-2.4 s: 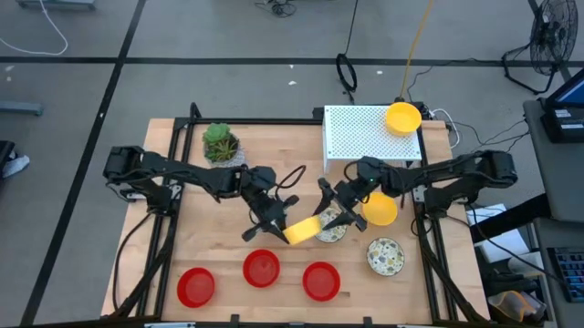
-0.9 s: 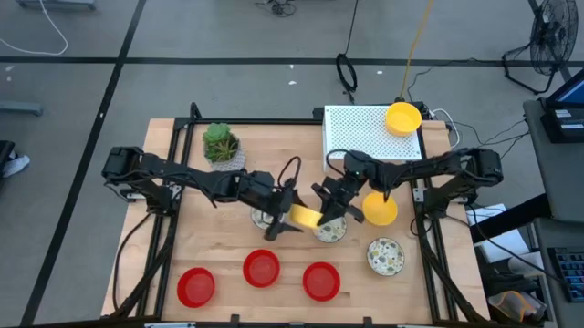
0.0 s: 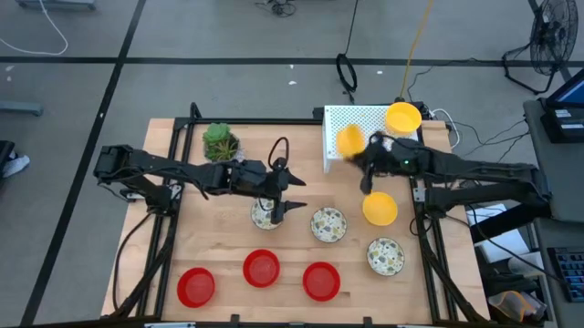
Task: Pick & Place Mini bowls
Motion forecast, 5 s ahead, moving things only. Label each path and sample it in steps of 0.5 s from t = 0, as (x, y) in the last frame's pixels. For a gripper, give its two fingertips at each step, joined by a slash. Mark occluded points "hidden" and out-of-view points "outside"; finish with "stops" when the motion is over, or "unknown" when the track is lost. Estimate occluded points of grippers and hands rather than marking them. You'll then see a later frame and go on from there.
yellow bowl: (350, 141) (409, 99) (406, 108) (404, 115) stops
yellow bowl: (380, 209) (380, 209) (380, 209) (380, 209) (380, 209) (380, 209) (380, 209) (380, 209) (380, 209) (371, 209) (369, 188)
robot's left gripper: (307, 185)/(307, 204) (303, 183)/(304, 201) (299, 186)/(300, 202) (299, 186)/(300, 202) (299, 186)/(300, 202) (297, 187)/(298, 203) stops
robot's right gripper: (345, 156)/(345, 156) (391, 114)/(391, 114) (392, 116)/(392, 116) (391, 120)/(391, 120) (390, 120)/(396, 116) (366, 150)/(370, 147) (351, 194)/(353, 191) (363, 219)/(366, 215) (364, 219)/(367, 215) (366, 218)/(366, 217) (345, 208)/(345, 208)

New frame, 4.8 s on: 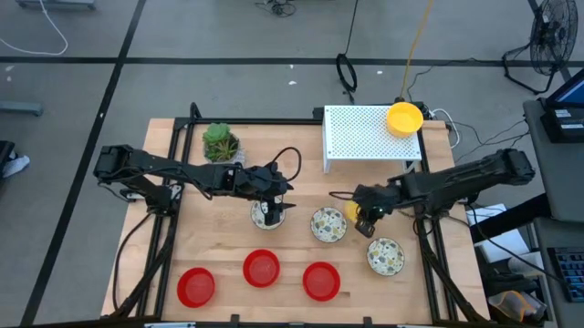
yellow bowl: (362, 209) (380, 156) (398, 103) (408, 105) (407, 110) (404, 115) hidden hidden (404, 118) stops
robot's left gripper: (294, 189)/(295, 205) (295, 188)/(296, 204) (294, 182)/(296, 198) (293, 178)/(295, 194) (292, 178)/(294, 194) (292, 179)/(294, 194) (292, 179)/(294, 194) (292, 179)/(293, 194) (272, 187)/(275, 201) (267, 191)/(271, 204) (269, 201)/(273, 215)
robot's right gripper: (356, 219)/(356, 219) (352, 166)/(352, 166) (386, 117)/(386, 117) (395, 116)/(395, 116) (397, 120)/(397, 120) (395, 121)/(396, 120) (394, 121)/(398, 119) (363, 133)/(367, 129) (332, 178)/(332, 173) (333, 213)/(332, 207) (338, 248)/(337, 241)

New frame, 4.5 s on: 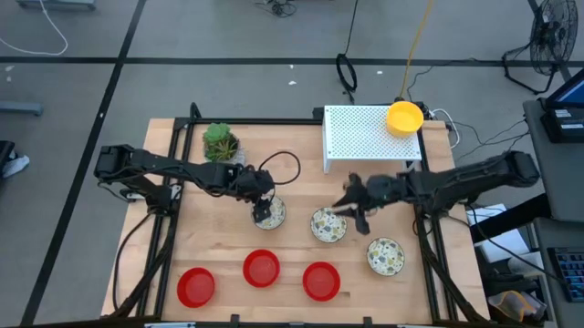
floral patterned bowl: (328, 224) (330, 223) (331, 222) (332, 220) (335, 183) (354, 143) (364, 127) (361, 123) (356, 123) (348, 122) (342, 121)
robot's left gripper: (267, 191)/(271, 204) (269, 201)/(273, 215) (274, 208)/(277, 222) (274, 205)/(277, 219) (278, 201)/(281, 215) (281, 195)/(284, 209) (280, 184)/(284, 199) (279, 176)/(284, 190) stops
robot's right gripper: (333, 213)/(332, 207) (338, 248)/(337, 241) (336, 243)/(334, 233) (331, 239)/(331, 238) (327, 204)/(327, 204) (352, 147)/(352, 147) (355, 137)/(356, 137) (360, 133)/(360, 132) (346, 137)/(346, 136) (336, 133)/(338, 130) (331, 130)/(335, 123)

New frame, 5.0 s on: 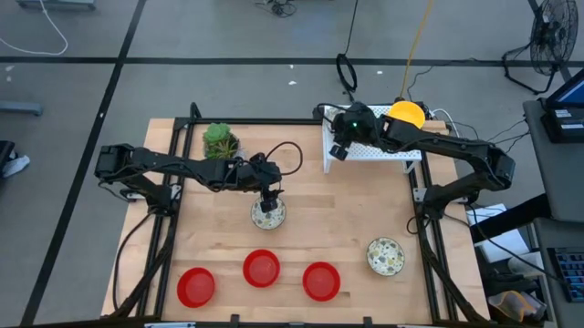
floral patterned bowl: (268, 212) (268, 212) (268, 212) (268, 212) (269, 211) (264, 200) (279, 225) (287, 241) (287, 246) (288, 249) (294, 244)
robot's left gripper: (280, 176)/(283, 190) (280, 194)/(282, 207) (266, 220)/(265, 235) (262, 219)/(261, 234) (261, 217)/(261, 232) (264, 217)/(264, 218) (276, 241)/(276, 241) (277, 252)/(276, 253) (276, 255)/(275, 256) (276, 254)/(275, 255) (285, 247)/(279, 256)
robot's right gripper: (331, 130)/(335, 123) (333, 134)/(337, 126) (328, 173)/(329, 163) (325, 193)/(325, 184) (323, 199)/(323, 189) (323, 199)/(323, 191) (320, 221)/(318, 212) (307, 251)/(301, 240) (301, 250)/(295, 240) (301, 257)/(297, 251) (301, 257)/(301, 257)

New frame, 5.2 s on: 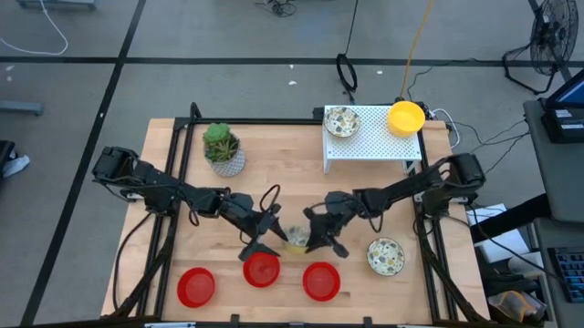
floral patterned bowl: (297, 240) (321, 170) (340, 115) (339, 115) (340, 117) stops
robot's left gripper: (288, 242)/(280, 256) (293, 236)/(282, 255) (298, 213)/(292, 233) (296, 203)/(293, 222) (296, 203)/(293, 223) (295, 204)/(292, 223) (294, 204)/(291, 223) (293, 205)/(291, 223) (287, 217)/(286, 234) (287, 220)/(286, 238) (286, 226)/(284, 243)
robot's right gripper: (304, 252)/(304, 252) (320, 193)/(320, 193) (337, 120)/(337, 120) (332, 124)/(332, 124) (333, 126)/(333, 126) (331, 127)/(334, 124) (328, 167)/(329, 160) (319, 256)/(315, 247) (338, 261)/(339, 254) (362, 261)/(366, 257) (365, 263)/(370, 259)

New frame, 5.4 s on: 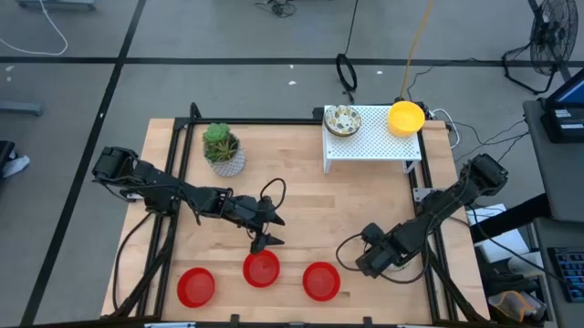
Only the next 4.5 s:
floral patterned bowl: (389, 253) (382, 240) (350, 181) (341, 129) (341, 115) stops
robot's left gripper: (286, 225)/(284, 243) (286, 225)/(284, 243) (286, 225)/(284, 243) (289, 220)/(286, 240) (290, 208)/(289, 226) (289, 206)/(289, 224) (287, 208)/(288, 226) (258, 248)/(258, 263) (254, 237)/(258, 254) (255, 240)/(260, 256)
robot's right gripper: (374, 257)/(379, 253) (374, 255)/(374, 255) (335, 207)/(335, 207) (336, 131)/(336, 131) (334, 123)/(334, 123) (337, 126)/(337, 126) (332, 123)/(337, 116) (328, 141)/(332, 133) (325, 151)/(328, 144) (326, 157)/(328, 150)

